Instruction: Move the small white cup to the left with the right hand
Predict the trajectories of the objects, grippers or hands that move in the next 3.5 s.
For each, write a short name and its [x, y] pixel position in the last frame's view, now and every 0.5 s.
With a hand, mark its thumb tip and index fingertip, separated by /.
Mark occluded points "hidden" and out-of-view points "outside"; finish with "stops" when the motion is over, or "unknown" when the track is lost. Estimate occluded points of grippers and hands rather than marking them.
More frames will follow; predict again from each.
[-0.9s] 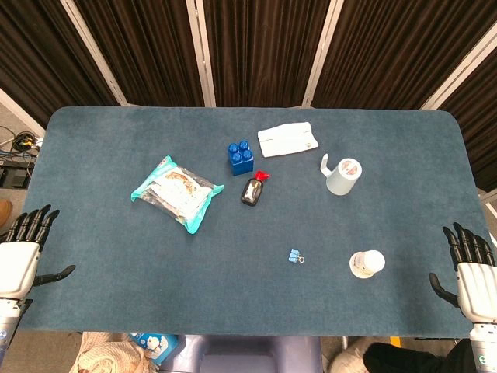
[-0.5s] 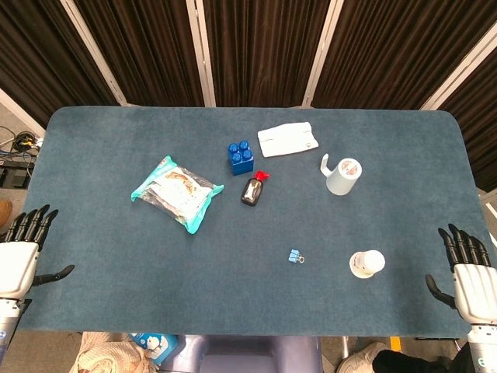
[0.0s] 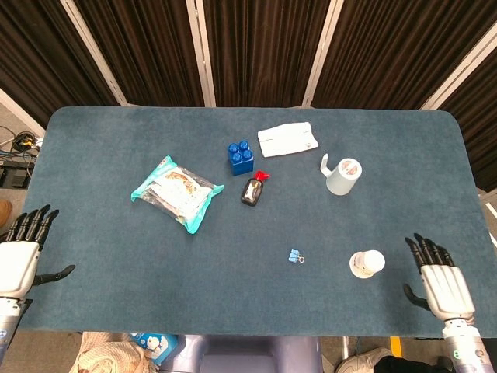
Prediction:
small white paper cup: [367, 264] [367, 264] [367, 264] [364, 268] [344, 261] [318, 251] [307, 253] [301, 253]
right robot hand: [405, 284]/[405, 238] [394, 282]/[393, 239] [383, 281]/[381, 242] [375, 279]/[372, 252] [354, 271]/[351, 247] [329, 261]/[326, 237] [318, 262]/[315, 239] [315, 267]/[311, 233]

